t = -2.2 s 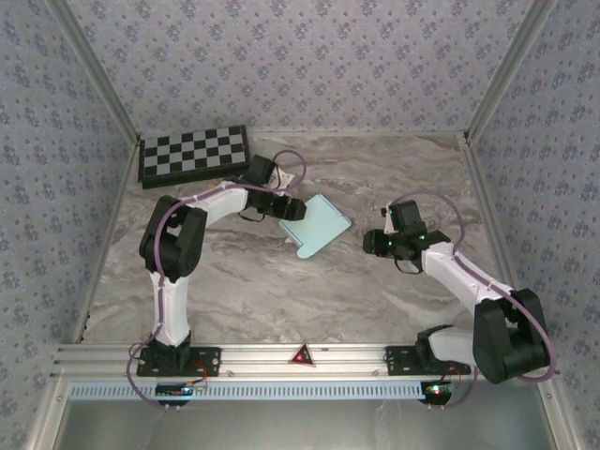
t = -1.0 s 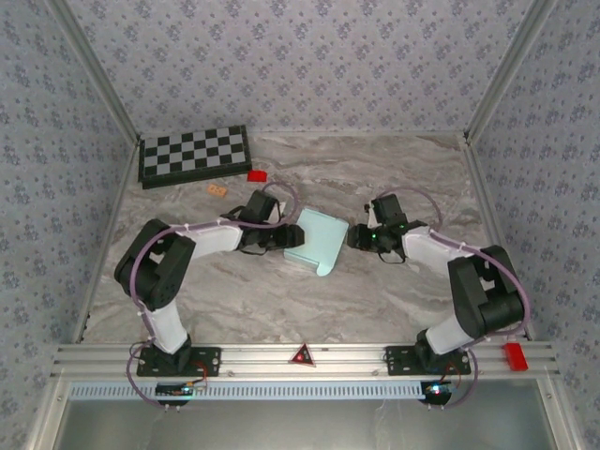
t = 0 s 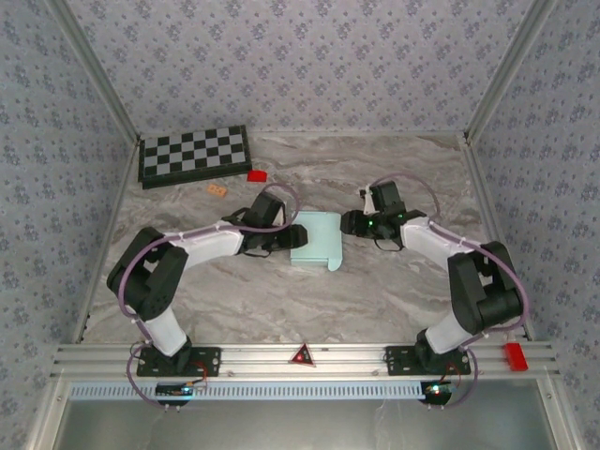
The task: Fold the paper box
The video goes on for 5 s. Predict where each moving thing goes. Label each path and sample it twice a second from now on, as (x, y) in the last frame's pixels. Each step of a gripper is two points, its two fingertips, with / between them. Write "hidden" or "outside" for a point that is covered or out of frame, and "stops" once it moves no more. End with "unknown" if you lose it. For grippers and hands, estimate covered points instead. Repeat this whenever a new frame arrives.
light blue paper box: (316, 239) (317, 239) (318, 239) (318, 238) (318, 235) (317, 230) (316, 226) stops
robot's left gripper: (287, 242)/(303, 238) (291, 235)/(301, 232) (291, 236)/(300, 233) (292, 234)/(298, 232) (295, 231)/(303, 229) (296, 228)/(305, 225) (298, 228)/(307, 225) (290, 232)/(300, 228) (285, 223)/(295, 220) stops
robot's right gripper: (344, 225)/(357, 227) (332, 230)/(346, 234) (328, 230)/(340, 235) (324, 230)/(333, 235) (323, 232)/(334, 235) (321, 228)/(332, 230) (312, 215)/(324, 216) (305, 210)/(317, 212) (325, 203)/(339, 206) (317, 211)/(330, 216) (317, 215)/(329, 219)

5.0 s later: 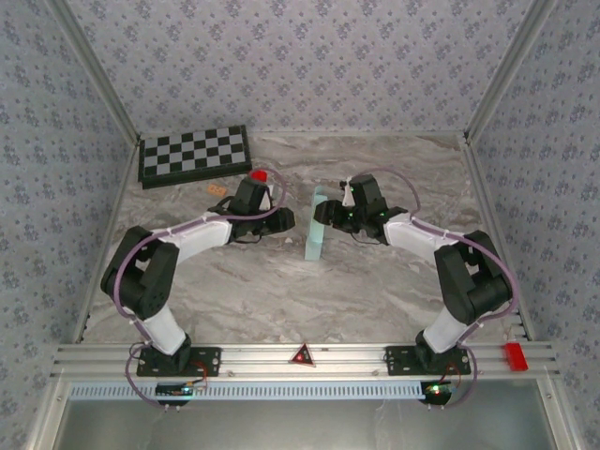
light blue paper box: (317, 224) (317, 224) (317, 224) (317, 224) (317, 224) (317, 224) (316, 226) (315, 230) stops
robot's left gripper: (281, 224)/(292, 221) (277, 222)/(289, 220) (273, 220)/(288, 218) (290, 201)/(314, 205) (297, 205)/(323, 213) (302, 209)/(325, 217) (304, 213)/(322, 221) (304, 215)/(319, 227) (309, 220)/(318, 236) (313, 223)/(315, 242) (321, 220)/(317, 241)
robot's right gripper: (317, 215)/(329, 219) (317, 216)/(329, 220) (320, 214)/(334, 218) (347, 214)/(363, 219) (369, 221)/(386, 227) (371, 225)/(387, 232) (371, 225)/(387, 232) (371, 225)/(387, 232) (371, 225)/(388, 232) (374, 228)/(391, 235) (378, 231)/(394, 239)

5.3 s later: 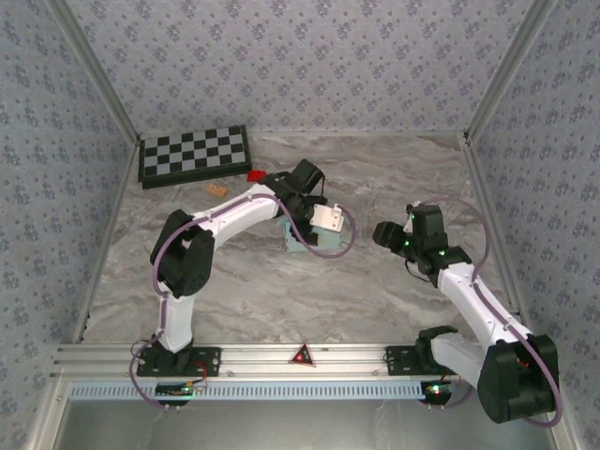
robot's left gripper: (323, 215)/(317, 239) (324, 207)/(319, 235) (323, 201)/(322, 231) (281, 167)/(302, 191) (247, 203)/(268, 209) (265, 216)/(280, 218) (273, 223)/(284, 224) (277, 222)/(286, 223) (278, 221)/(287, 221) (280, 222)/(287, 222) (284, 223)/(288, 224)
robot's right gripper: (378, 232)/(395, 239) (379, 232)/(396, 240) (377, 230)/(394, 237) (371, 219)/(388, 222) (353, 219)/(369, 218) (346, 221)/(358, 219) (344, 221)/(355, 220) (343, 220)/(352, 219) (344, 220)/(352, 219) (344, 221)/(350, 220) (343, 222)/(347, 222)

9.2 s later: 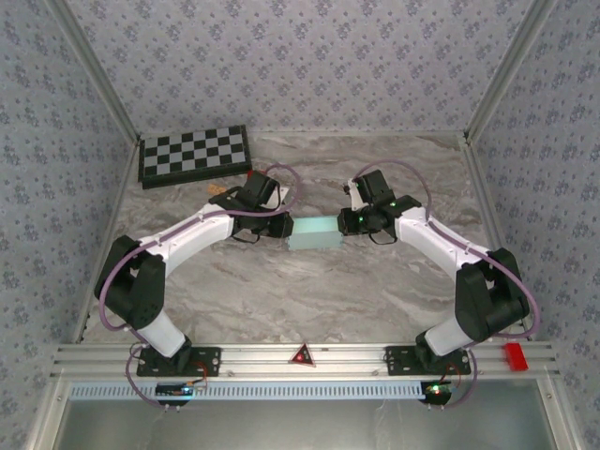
robot's left gripper: (285, 229)/(289, 229) (283, 230)/(289, 231) (281, 226)/(290, 228) (276, 214)/(288, 215) (275, 213)/(288, 212) (278, 216)/(291, 214) (279, 217)/(291, 215) (280, 220)/(291, 218) (280, 224)/(291, 222) (279, 228)/(290, 226) (279, 230)/(290, 228)
robot's right gripper: (341, 225)/(345, 225) (339, 227)/(345, 227) (339, 229)/(347, 228) (342, 221)/(351, 220) (341, 208)/(350, 209) (339, 211)/(348, 211) (338, 215)/(347, 215) (338, 217)/(347, 217) (338, 222)/(346, 222) stops

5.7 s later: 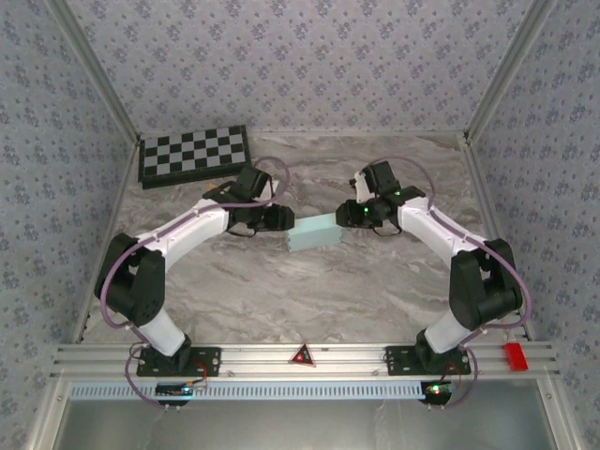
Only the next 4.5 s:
light blue paper box: (314, 232) (314, 232) (314, 232) (314, 232) (314, 230) (313, 222) (312, 215) stops
robot's left gripper: (276, 224)/(291, 223) (284, 208)/(305, 219) (305, 208)/(313, 231) (310, 217)/(314, 237) (311, 221)/(314, 234) (309, 216)/(311, 228) (309, 208)/(310, 221) (309, 209)/(311, 224) (311, 212)/(314, 234) (312, 216)/(316, 245)
robot's right gripper: (339, 220)/(349, 221) (355, 217)/(366, 218) (364, 226)/(376, 227) (365, 227)/(377, 228) (366, 228)/(378, 229) (367, 229)/(379, 231) (369, 230)/(381, 232) (370, 231)/(382, 234) stops

